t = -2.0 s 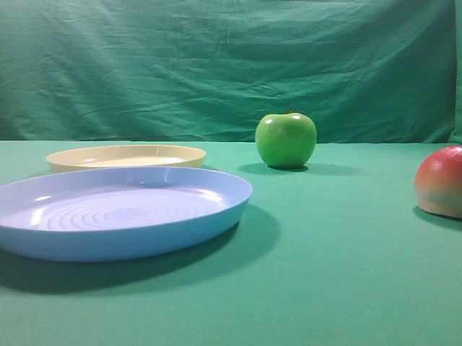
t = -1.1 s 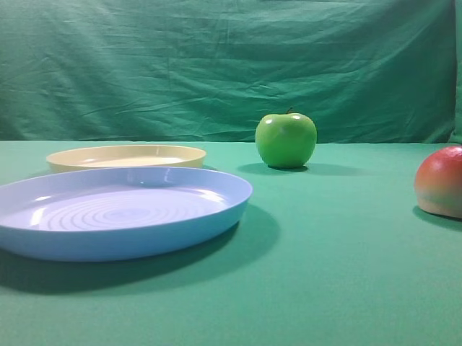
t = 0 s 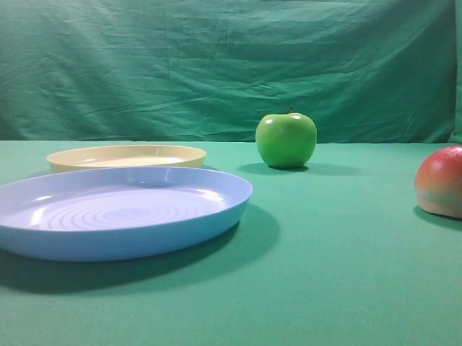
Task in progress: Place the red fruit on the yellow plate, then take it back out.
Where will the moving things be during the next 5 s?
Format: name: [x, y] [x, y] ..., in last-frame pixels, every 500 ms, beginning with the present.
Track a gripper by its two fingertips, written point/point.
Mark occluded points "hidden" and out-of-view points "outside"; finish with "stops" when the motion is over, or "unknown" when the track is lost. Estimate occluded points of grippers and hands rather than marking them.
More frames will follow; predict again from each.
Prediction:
red fruit: [455, 182] [455, 182] [455, 182] [455, 182] [455, 182] [455, 182] [456, 180] [443, 149] hidden [136, 112] [133, 144]
black robot gripper: outside outside outside outside outside [424, 178]/[461, 170] [439, 190]/[461, 177] [430, 167]/[459, 153] outside [124, 118]/[154, 109] [116, 148]/[153, 139]

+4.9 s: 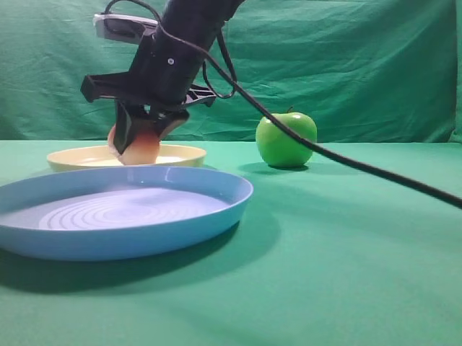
black robot gripper: [120, 154]/[151, 143] [97, 123]/[165, 123] outside outside outside outside outside outside outside outside outside

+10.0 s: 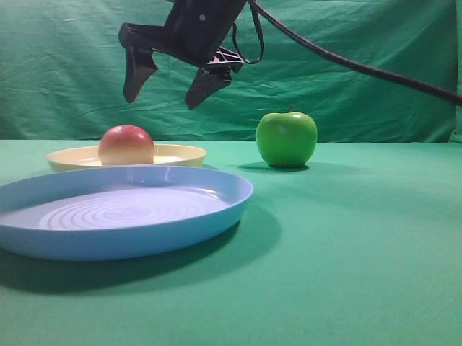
red fruit: [126, 147] [126, 147] [128, 147] [135, 147] [131, 90] hidden hidden hidden [461, 76] [461, 117] [461, 149]
black robot gripper: [129, 102]/[191, 109] [108, 106]/[173, 114] [105, 145]/[165, 147] [122, 160]/[155, 155] [123, 104]/[151, 99] outside outside outside outside outside [460, 159]/[461, 151]

